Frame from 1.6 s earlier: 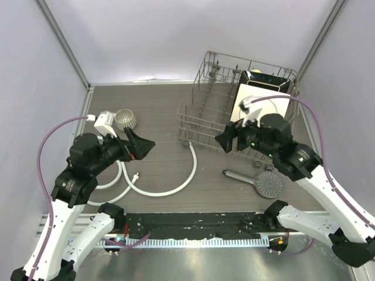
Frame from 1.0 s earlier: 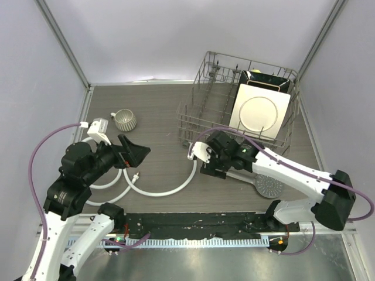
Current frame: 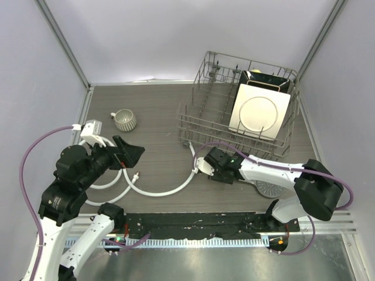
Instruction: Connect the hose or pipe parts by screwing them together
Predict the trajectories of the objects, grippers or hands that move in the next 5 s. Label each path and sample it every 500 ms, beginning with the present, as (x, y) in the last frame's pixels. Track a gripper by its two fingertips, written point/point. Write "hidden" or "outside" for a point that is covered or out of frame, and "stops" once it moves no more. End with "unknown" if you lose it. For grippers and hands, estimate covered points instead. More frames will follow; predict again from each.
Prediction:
grey shower head: (258, 182) (241, 183) hidden (203, 186) (201, 187) (208, 186) (206, 189) (210, 188) (213, 172) (197, 149) (178, 142)
robot's left gripper: (125, 148)/(144, 147) (127, 152)/(145, 149) (155, 173)/(165, 166) (176, 185)/(185, 175) (192, 197)/(201, 190) (199, 196)/(203, 194) (198, 204)/(206, 198) (202, 208)/(205, 206) (205, 195)/(207, 193) (192, 171)/(194, 169) (176, 166)/(177, 166)
robot's right gripper: (227, 178)/(229, 171) (214, 182)/(214, 174) (193, 202)/(190, 194) (189, 210)/(185, 203) (190, 214)/(185, 207) (191, 215)/(186, 208) (194, 219)/(189, 213) (196, 220)/(190, 214) (192, 223)/(187, 204) (190, 224)/(187, 197) (177, 166)/(194, 151)

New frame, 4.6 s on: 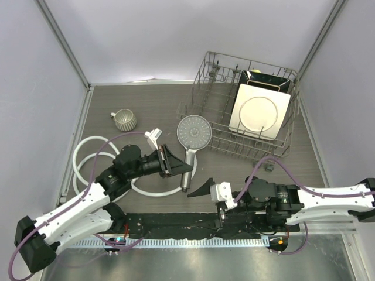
grey shower head: (192, 144) (174, 142) (162, 141) (162, 142) (158, 147) (159, 149) (159, 149) (147, 144) (121, 136) (118, 142) (120, 145)
robot's left gripper: (190, 168)/(191, 167) (173, 166)/(175, 166) (166, 166)/(168, 167) (171, 169)/(172, 170) (174, 171)/(175, 173) (175, 172)/(175, 173) (175, 174)/(175, 174) (160, 163)/(162, 163) (132, 153)/(136, 151) (129, 158)/(133, 157) (129, 162)/(133, 160)
robot's right gripper: (189, 223)/(187, 197) (180, 155)/(200, 143) (170, 124)/(186, 116) (163, 131)/(165, 129) (158, 136)/(159, 134) (158, 139)/(159, 137) (158, 139)/(159, 137) (183, 126)/(194, 122) (183, 161)/(195, 157) (188, 168)/(198, 167) (192, 175)/(197, 174)

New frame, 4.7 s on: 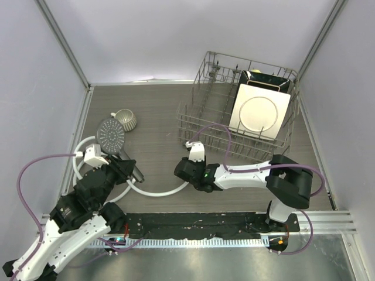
grey shower head: (117, 145) (122, 146) (129, 151) (126, 146) (121, 143) (121, 143) (121, 143) (126, 140) (113, 127) (104, 120) (107, 125)
white flexible hose: (124, 173) (128, 181) (130, 184) (131, 184) (132, 184) (132, 184) (132, 184) (131, 184) (131, 172) (131, 161) (130, 153)
robot's left gripper: (130, 161)/(134, 160) (130, 162)/(133, 160) (141, 171)/(145, 169) (134, 161)/(138, 159) (132, 160)/(136, 158) (131, 161)/(135, 159) (131, 161)/(135, 160) (134, 160)/(138, 158) (128, 138)/(132, 136) (123, 137)/(127, 135) (123, 142)/(127, 140)
robot's right gripper: (188, 171)/(198, 170) (193, 182)/(195, 182) (185, 191)/(195, 189) (184, 165)/(197, 161) (184, 166)/(194, 162) (187, 167)/(195, 163) (188, 166)/(194, 164) (185, 162)/(188, 160) (173, 129)/(176, 126) (163, 102)/(165, 98) (148, 79)/(151, 74)

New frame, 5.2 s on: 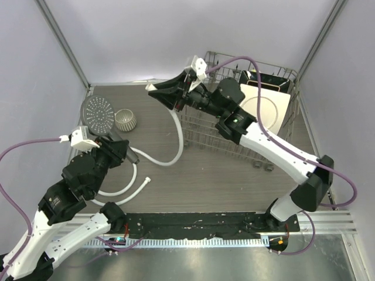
grey shower head: (106, 125) (107, 121) (101, 82) (103, 81) (105, 80) (101, 83) (103, 84) (106, 85) stops
white flexible hose: (130, 156) (129, 155) (133, 161) (133, 164) stops
robot's left gripper: (123, 142)/(127, 140) (123, 139)/(128, 137) (126, 100)/(130, 98) (138, 93)/(142, 92) (136, 96)/(139, 94) (134, 97)/(136, 95) (137, 98)/(140, 97) (139, 101)/(141, 99) stops
robot's right gripper: (150, 91)/(152, 86) (153, 94)/(155, 89) (167, 112)/(169, 107) (165, 129)/(167, 124) (163, 131)/(166, 126) (162, 128)/(165, 123) stops

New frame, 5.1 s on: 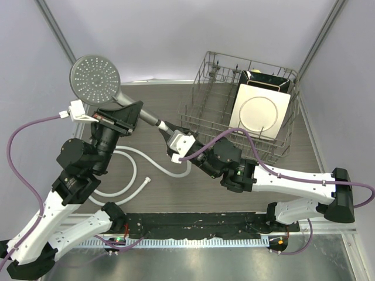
grey shower head: (106, 88) (108, 90) (107, 90) (109, 91) (110, 93) (114, 94) (126, 95) (136, 96) (142, 99) (139, 100) (138, 97)
robot's left gripper: (140, 103)/(142, 102) (141, 106)/(144, 105) (142, 106)/(144, 105) (143, 107)/(145, 106) (145, 109)/(148, 108) (147, 110)/(149, 110) (157, 109)/(159, 110) (167, 112)/(169, 116) (170, 118)/(170, 122) stops
robot's right gripper: (160, 128)/(163, 123) (160, 131)/(163, 126) (160, 130)/(163, 125) (160, 131)/(163, 126) (161, 132)/(164, 127) (164, 133)/(166, 127) (169, 131)/(171, 126) (169, 140)/(170, 135) (175, 145)/(173, 140) (178, 144)/(176, 140) (179, 143)/(176, 140)

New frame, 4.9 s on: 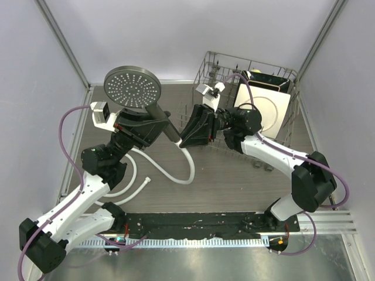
grey shower head: (139, 97) (130, 98) (121, 98) (118, 95) (153, 104) (154, 103) (142, 100) (123, 99) (116, 101) (114, 103) (111, 104)
robot's left gripper: (171, 116)/(171, 120) (167, 114)/(166, 119) (165, 110)/(163, 116) (161, 108)/(160, 113) (177, 121)/(176, 125) (180, 127)/(180, 129) (158, 117)/(161, 116) (140, 118)/(143, 117) (136, 120)/(139, 118) stops
robot's right gripper: (179, 143)/(176, 140) (179, 139)/(175, 137) (180, 135)/(176, 133) (179, 131)/(175, 130) (181, 98)/(175, 99) (190, 82)/(186, 83) (178, 99)/(189, 86) (158, 152)/(168, 130) (154, 151)/(163, 134) (149, 155)/(156, 139) (148, 148)/(155, 137)

